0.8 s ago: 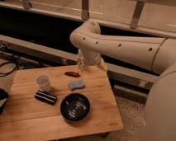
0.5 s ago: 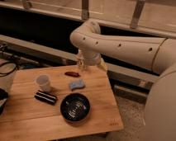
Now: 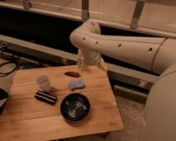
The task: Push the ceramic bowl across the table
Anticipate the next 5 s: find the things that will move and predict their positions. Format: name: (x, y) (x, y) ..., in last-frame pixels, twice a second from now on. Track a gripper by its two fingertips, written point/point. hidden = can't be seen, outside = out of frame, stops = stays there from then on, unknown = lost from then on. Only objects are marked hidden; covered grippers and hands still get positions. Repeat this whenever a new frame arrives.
robot's right gripper: (84, 72)/(105, 71) (84, 72)/(105, 71) (84, 72)/(105, 71) (85, 74)/(101, 74) (86, 76)/(97, 76) (89, 79)/(92, 79) (90, 85)/(93, 85) (89, 91)/(92, 91) (89, 94)/(92, 95) (89, 96)/(92, 96) (90, 96)/(93, 97)

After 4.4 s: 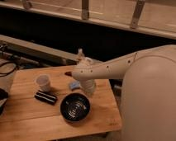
black ceramic bowl: (75, 108) (74, 109) (74, 109) (73, 110) (72, 110) (71, 111) (70, 112) (69, 112) (68, 113) (67, 114) (67, 114)
robot's right gripper: (89, 96)/(92, 96) (89, 97)/(91, 97) (95, 95)/(100, 96) (95, 97)/(96, 98) (95, 99)/(96, 99) (93, 100)/(94, 101) (90, 101)/(91, 101) (87, 101)/(88, 101) (85, 101)/(86, 101) (83, 102)/(84, 102) (81, 102)/(82, 103)

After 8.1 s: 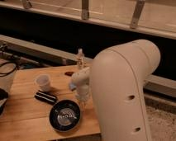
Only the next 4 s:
black ceramic bowl: (65, 116) (65, 116) (62, 118) (59, 120) (58, 121) (57, 121) (56, 122) (52, 123) (48, 125)
robot's right gripper: (82, 107)/(83, 107) (82, 108)/(83, 108) (81, 109)/(82, 109) (76, 111)/(77, 111) (76, 112)/(77, 112) (75, 113)/(76, 113) (74, 114)/(75, 114) (71, 117)/(72, 117) (67, 119)/(68, 118)

